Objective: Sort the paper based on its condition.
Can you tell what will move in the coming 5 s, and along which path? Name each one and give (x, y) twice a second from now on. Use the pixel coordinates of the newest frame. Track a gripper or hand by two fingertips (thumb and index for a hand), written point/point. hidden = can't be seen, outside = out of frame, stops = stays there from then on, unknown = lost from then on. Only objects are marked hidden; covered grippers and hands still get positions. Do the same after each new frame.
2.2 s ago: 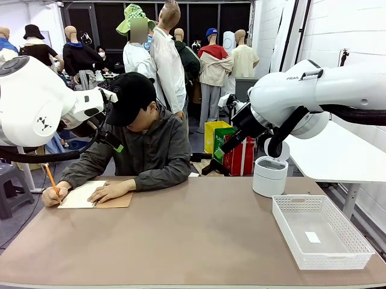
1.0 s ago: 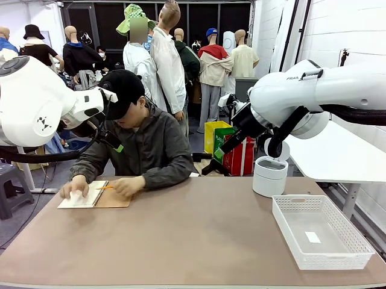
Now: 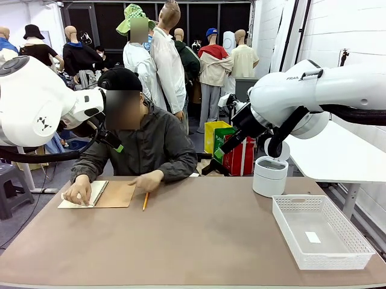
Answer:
white sheet of paper: (83, 194) (85, 193) (86, 191) (96, 182) (107, 177) (117, 171) (127, 166) (122, 163) (118, 161) (122, 159) (126, 157)
hand on the left: (88, 199)/(87, 205) (91, 197)/(87, 204) (94, 194)/(87, 204) (116, 179)/(109, 186) (120, 171)/(114, 177) (124, 164)/(118, 168) (127, 157)/(123, 159) (127, 156)/(123, 159) (127, 156)/(123, 160) stops
hand on the right: (136, 184)/(128, 184) (121, 188)/(114, 193) (105, 193)/(100, 201) (106, 194)/(100, 203) (106, 194)/(100, 203) (106, 194)/(100, 203) (106, 194)/(100, 202) (119, 177)/(109, 186) (131, 161)/(119, 169) (127, 155)/(120, 163) (124, 150)/(121, 156)

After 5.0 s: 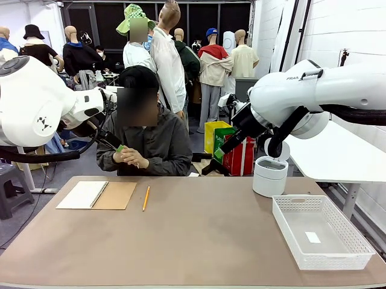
white sheet of paper: (126, 157) hidden hidden (120, 157) hidden hidden (193, 225) stops
orange pencil: (146, 199) (146, 199) (146, 199) (146, 199) (146, 199) (146, 199) (146, 199) (146, 199) (139, 186) (123, 171) (89, 167)
hand on the left: (125, 154)/(124, 159) (127, 155)/(130, 159) (126, 154)/(130, 157) (121, 152)/(123, 156) (115, 158)/(114, 163) (109, 170)/(104, 174) (104, 172)/(101, 177) (107, 172)/(103, 176) (110, 170)/(107, 176) (113, 165)/(110, 171) (94, 168)/(91, 172)
hand on the right: (124, 150)/(121, 156) (126, 149)/(121, 153) (126, 148)/(117, 154) (124, 148)/(110, 153) (133, 157)/(122, 162) (150, 172)/(148, 179) (173, 190)/(188, 196) (141, 191)/(154, 195) (139, 179)/(143, 184) (125, 165)/(127, 171) (112, 170)/(111, 176)
robot's right gripper: (228, 145)/(217, 155) (228, 145)/(217, 155) (228, 145)/(217, 155) (228, 145)/(217, 155) (228, 145)/(217, 155) (228, 145)/(217, 155) (228, 145)/(217, 155) (228, 145)/(217, 155) (219, 159)/(208, 170) (207, 178)/(197, 191) (208, 181)/(197, 194)

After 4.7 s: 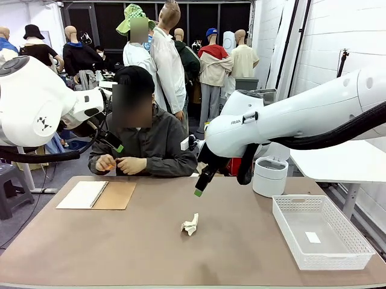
orange pencil: (113, 165) (72, 168) (73, 174) (74, 180) (74, 185) stops
hand on the left: (115, 163)/(111, 167) (80, 172)/(77, 176) (83, 180)/(80, 184) (85, 188)/(84, 192) (88, 196)/(87, 200) stops
hand on the right: (116, 160)/(118, 166) (109, 177)/(106, 184) (106, 179)/(102, 187) (103, 182)/(98, 191) (101, 184)/(95, 194) (98, 187)/(92, 197) (94, 189)/(92, 199) stops
robot's right gripper: (207, 181)/(197, 194) (208, 181)/(197, 194) (209, 187)/(196, 201) (206, 202)/(193, 217) (199, 207)/(187, 223) (198, 207)/(187, 223) (197, 209)/(186, 224) (194, 209)/(184, 225) (193, 213)/(185, 229) (193, 216)/(185, 232) (194, 218)/(186, 233)

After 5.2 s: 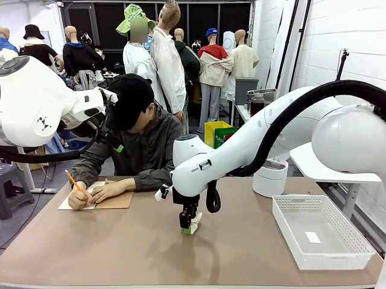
white sheet of paper: (193, 223) (198, 214) (202, 205) (212, 191) (226, 172) (224, 172) (240, 161) (256, 154) (263, 154) (269, 155) (271, 158)
hand on the left: (89, 197)/(86, 201) (88, 197)/(86, 201) (88, 196)/(85, 201) (87, 197)/(84, 201) (85, 198)/(83, 202) (85, 197)/(83, 201) (85, 197)/(83, 201) (85, 197)/(83, 201) (83, 198)/(81, 201) stops
robot's right gripper: (193, 220)/(187, 233) (192, 225)/(189, 231) (191, 221)/(191, 222) (208, 190)/(208, 191) (220, 177)/(219, 178) (218, 177)/(217, 177) (232, 168)/(231, 168) (250, 157)/(249, 158) (257, 157)/(256, 158) (262, 157)/(261, 158) (265, 161)/(264, 162)

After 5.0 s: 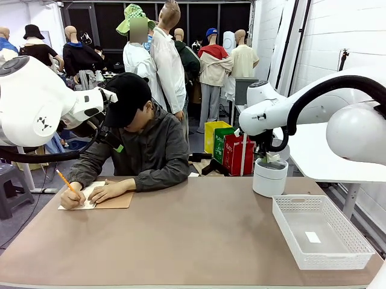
robot's right gripper: (265, 161)/(264, 162) (267, 162)/(266, 164) (270, 158)/(264, 166) (271, 152)/(261, 163) (271, 151)/(260, 163) (271, 151)/(261, 163) (271, 151)/(261, 163) (265, 149)/(254, 160) (248, 144)/(235, 153) (245, 147)/(232, 154) (246, 148)/(233, 155)

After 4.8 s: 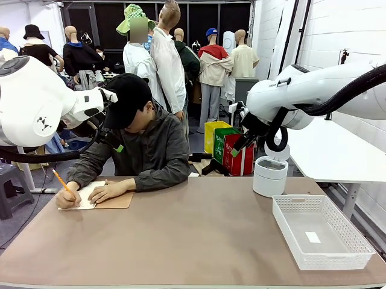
robot's right gripper: (246, 147)/(233, 155) (243, 144)/(230, 151) (236, 139)/(221, 145) (231, 141)/(216, 147) stops

